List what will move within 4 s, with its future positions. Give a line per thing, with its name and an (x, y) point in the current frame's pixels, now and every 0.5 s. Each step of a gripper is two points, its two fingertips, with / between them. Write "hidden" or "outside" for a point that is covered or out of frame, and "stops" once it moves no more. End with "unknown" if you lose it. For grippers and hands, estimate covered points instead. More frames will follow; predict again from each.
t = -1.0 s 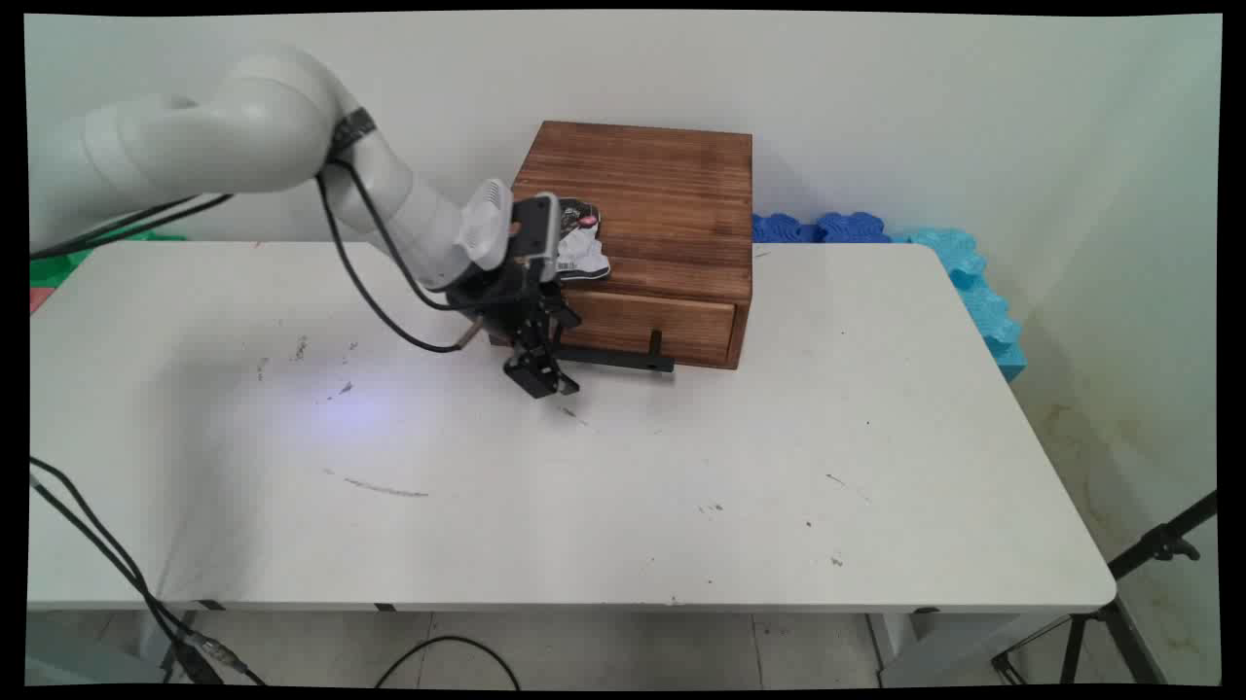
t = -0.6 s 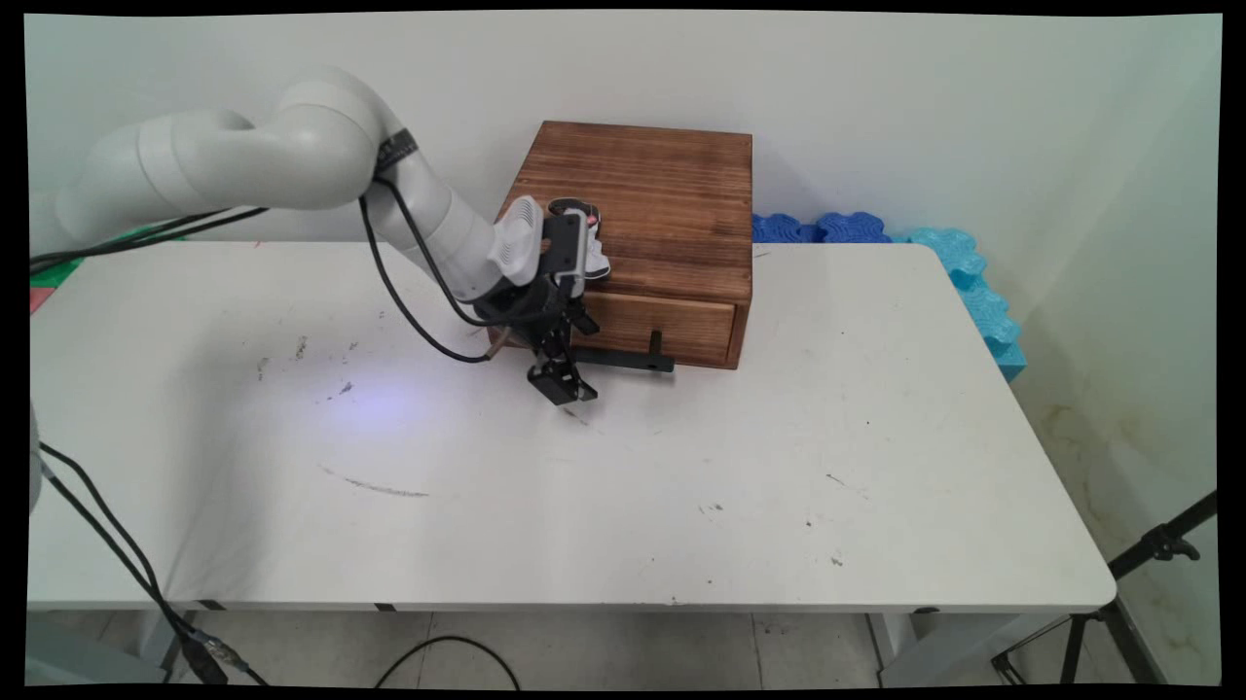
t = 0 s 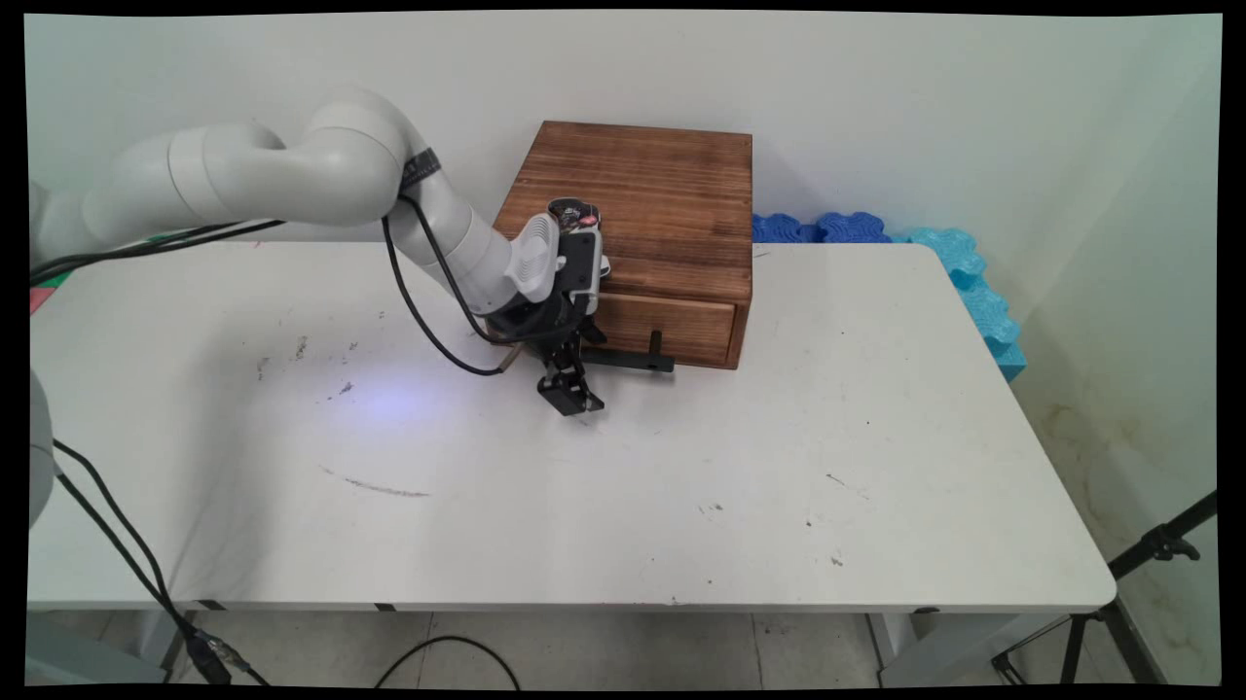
wooden drawer with black handle: (625, 262) (625, 267) (621, 280) (616, 303) (612, 326) (605, 354) (600, 383) (594, 405) (592, 418)
blue snack packet: hidden hidden hidden hidden (605, 342) (599, 370) (592, 401) (588, 421) (584, 434)
black and orange wrapped candy: hidden hidden hidden hidden (650, 305) (646, 328) (642, 354) (638, 372) (637, 385)
black robot gripper: (604, 406)/(605, 340) (601, 421)/(605, 357) (600, 441)/(602, 375) (592, 476)/(595, 405) (585, 511)/(589, 435) (578, 553)/(584, 473) (567, 599)/(576, 509) (554, 633)/(568, 538) (543, 653)/(561, 554)

